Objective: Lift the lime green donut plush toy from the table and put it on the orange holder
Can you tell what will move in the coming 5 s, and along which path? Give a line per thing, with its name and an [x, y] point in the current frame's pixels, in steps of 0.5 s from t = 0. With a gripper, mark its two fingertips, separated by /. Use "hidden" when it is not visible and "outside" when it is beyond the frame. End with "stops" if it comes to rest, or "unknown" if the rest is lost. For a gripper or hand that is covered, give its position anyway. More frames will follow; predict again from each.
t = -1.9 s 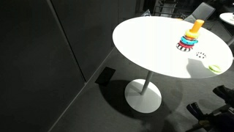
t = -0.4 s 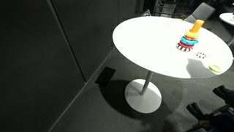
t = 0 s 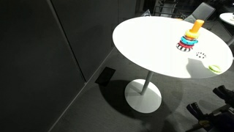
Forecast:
black robot gripper: outside outside outside [226, 48]/[229, 44] [224, 55]/[227, 49] [224, 55]/[227, 49] [221, 54]/[223, 49] [217, 59]/[219, 54] [216, 64]/[216, 59] [213, 67]/[214, 61] [210, 67]/[214, 62]

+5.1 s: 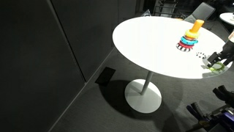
lime green ring toy: [217, 67] [217, 69] [217, 69] [216, 68] [216, 58] [217, 44] [216, 31] [213, 21] [209, 20] [206, 20] [204, 21]
black robot gripper: [209, 67]/[215, 62] [208, 67]/[223, 65] [208, 68]/[223, 67] [208, 67]/[221, 66] [208, 57]/[221, 56] [210, 42]/[222, 42] [209, 29]/[221, 30] [207, 19]/[219, 20] [202, 17]/[215, 19] [199, 17]/[212, 18] [197, 19]/[210, 20]

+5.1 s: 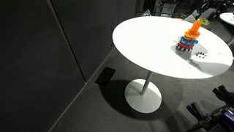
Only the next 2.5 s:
lime green ring toy: [203, 21] [202, 21] [200, 24] [194, 32] stops
black robot gripper: [196, 19]/[209, 20] [195, 18]/[209, 19] [194, 21]/[207, 22] [193, 21]/[211, 21] [198, 13]/[215, 16] [204, 5]/[219, 11]

